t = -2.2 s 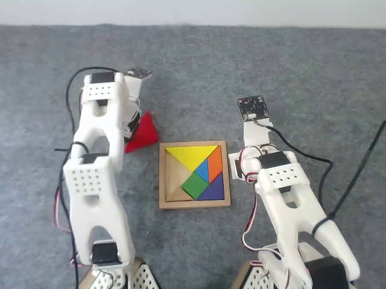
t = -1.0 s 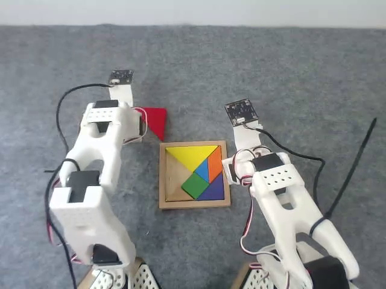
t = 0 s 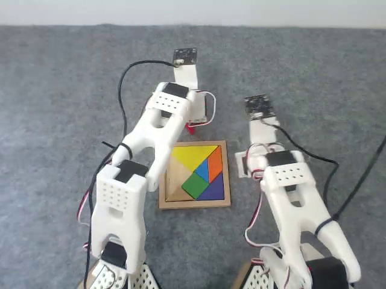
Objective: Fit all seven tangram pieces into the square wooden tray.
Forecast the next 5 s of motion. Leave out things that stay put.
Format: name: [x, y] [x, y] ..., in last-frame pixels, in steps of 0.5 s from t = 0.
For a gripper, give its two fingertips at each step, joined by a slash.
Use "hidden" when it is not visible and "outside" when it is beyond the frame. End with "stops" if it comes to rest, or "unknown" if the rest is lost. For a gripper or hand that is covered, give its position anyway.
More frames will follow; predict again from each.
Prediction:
red triangle tangram piece: [184, 113] [184, 113] [184, 113] hidden hidden [195, 124] [210, 123] [214, 127] stops
square wooden tray with tangram pieces: [194, 175] [194, 175] [194, 175] [194, 175] [194, 175] [196, 178] [196, 182] stops
left gripper: [179, 116]/[185, 116] [137, 119]/[144, 118] [95, 142]/[102, 141] [79, 152]/[86, 150] [78, 153]/[85, 152] [78, 154]/[85, 152] [80, 156]/[87, 155] stops
right gripper: [253, 163]/[261, 161] [244, 147]/[252, 143] [203, 127]/[211, 121] [183, 118]/[195, 107] [181, 124]/[194, 112] [191, 132]/[205, 118] [206, 129]/[221, 113] [214, 134]/[228, 118] [215, 139]/[229, 121] [215, 142]/[229, 123] [215, 143]/[230, 125]

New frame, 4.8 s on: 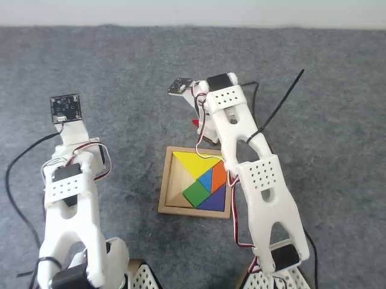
red triangle tangram piece: [214, 128] [214, 128] [214, 128] [215, 126] [214, 127] [207, 150] [198, 169] [188, 173] [183, 171] [181, 164] [181, 162]
right gripper: [215, 144]/[230, 125] [215, 143]/[230, 125] [216, 143]/[230, 125] [214, 138]/[228, 122] [208, 136]/[225, 122] [198, 156]/[215, 143] [187, 173]/[205, 161] [178, 177]/[196, 165] [175, 180]/[192, 166] [182, 188]/[195, 170] [188, 171]/[202, 161]

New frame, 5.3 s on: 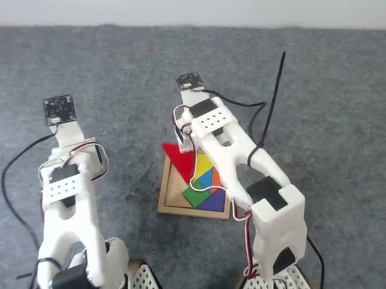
red triangle tangram piece: [181, 160] [179, 160] [179, 160] [176, 161] hidden hidden hidden hidden [182, 173] [180, 176] [178, 179]
right gripper: [191, 151]/[206, 149] [191, 149]/[204, 148] [201, 163]/[210, 161] [195, 179]/[203, 176] [188, 183]/[196, 180] [180, 187]/[188, 183] [184, 180]/[192, 176] [188, 173]/[196, 169] [190, 167]/[198, 164] [188, 169]/[195, 165] [185, 171]/[192, 166]

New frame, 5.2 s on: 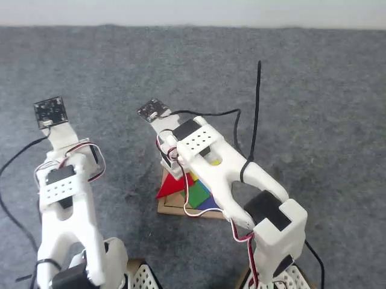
left gripper: [74, 157]/[81, 155] [74, 157]/[81, 155] [74, 157]/[81, 155] [74, 157]/[81, 155] [70, 153]/[77, 151] [66, 149]/[73, 146] [62, 144]/[69, 142] [63, 144]/[69, 142] [66, 144]/[73, 142] [78, 144]/[85, 142] [99, 150]/[106, 149]
right gripper: [184, 172]/[191, 167] [185, 173]/[190, 168] [185, 174]/[190, 168] [186, 176]/[189, 169] [181, 182]/[185, 176] [176, 188]/[181, 182] [171, 194]/[176, 188] [177, 198]/[182, 192] [184, 200]/[189, 194] [218, 191]/[224, 185] [249, 187]/[256, 181]

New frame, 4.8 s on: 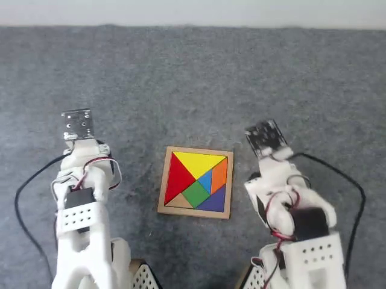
left gripper: [88, 143]/[95, 142] [116, 159]/[123, 160] [118, 176]/[125, 178] [118, 178]/[125, 179] stops
right gripper: [249, 181]/[256, 176] [250, 195]/[258, 189] [250, 201]/[258, 195] stops

